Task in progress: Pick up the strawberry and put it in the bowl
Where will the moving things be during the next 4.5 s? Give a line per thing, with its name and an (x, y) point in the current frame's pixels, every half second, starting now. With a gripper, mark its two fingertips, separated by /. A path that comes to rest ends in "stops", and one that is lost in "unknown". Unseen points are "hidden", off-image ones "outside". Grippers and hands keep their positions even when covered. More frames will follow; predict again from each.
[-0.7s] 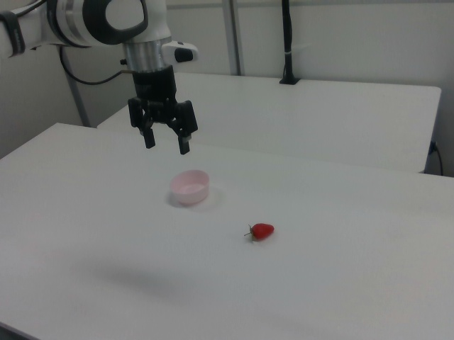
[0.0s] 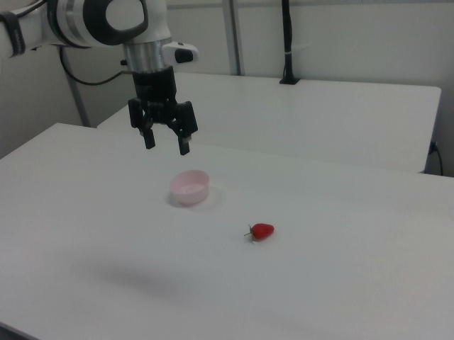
red strawberry: (261, 232) (261, 232) (261, 232) (261, 232) (256, 226) (244, 211) (232, 196) (220, 190) (209, 188) (198, 187)
gripper: (184, 153)/(153, 148) (188, 151)/(157, 146) (216, 162)/(189, 154) (248, 203)/(228, 190) (261, 230)/(246, 217) (267, 236)/(257, 229) (257, 216)/(248, 210) (204, 187)/(195, 181) (196, 181)/(186, 174) (189, 171)/(170, 161)

